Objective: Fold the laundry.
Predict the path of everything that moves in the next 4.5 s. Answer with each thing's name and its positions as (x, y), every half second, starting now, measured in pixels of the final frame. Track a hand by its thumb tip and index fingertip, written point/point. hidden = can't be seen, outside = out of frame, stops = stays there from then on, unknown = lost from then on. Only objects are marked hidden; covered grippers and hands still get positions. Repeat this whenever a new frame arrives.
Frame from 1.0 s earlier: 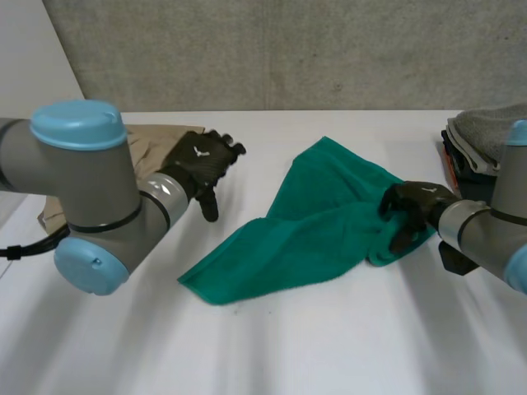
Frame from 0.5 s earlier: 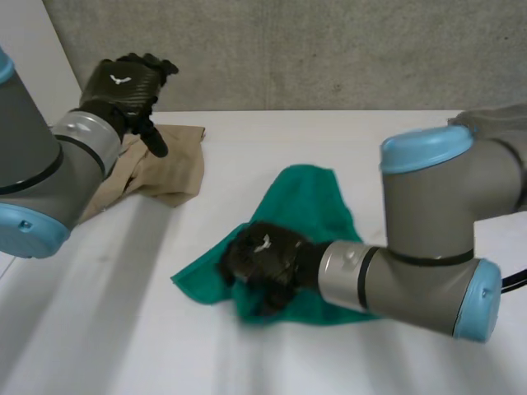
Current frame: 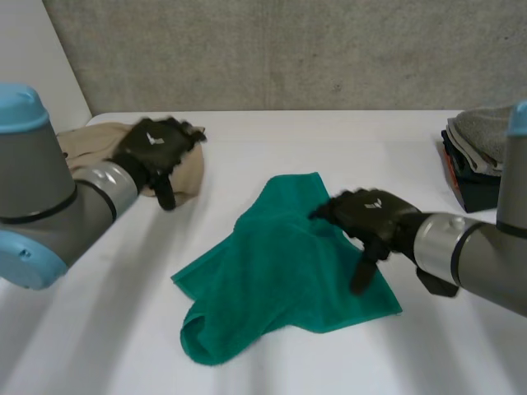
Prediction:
green towel: (277, 271) (285, 239) (294, 208) (311, 149) (289, 156) (261, 225) (259, 229) (259, 229) (265, 220) (278, 228)
left robot hand: (168, 207)/(203, 137) (194, 231)/(227, 164) (220, 255)/(250, 192) (203, 205)/(243, 172) (203, 163)/(210, 148) (172, 244)/(184, 210) (125, 231)/(143, 167) (124, 235)/(143, 168) (132, 241)/(154, 174) (151, 259)/(179, 194)
right robot hand: (356, 290)/(311, 216) (345, 203)/(316, 152) (334, 116)/(321, 89) (364, 47)/(358, 27) (402, 119)/(391, 104) (393, 254)/(361, 218) (368, 234)/(324, 177) (324, 230)/(293, 196) (319, 176)/(301, 154) (325, 177)/(306, 154)

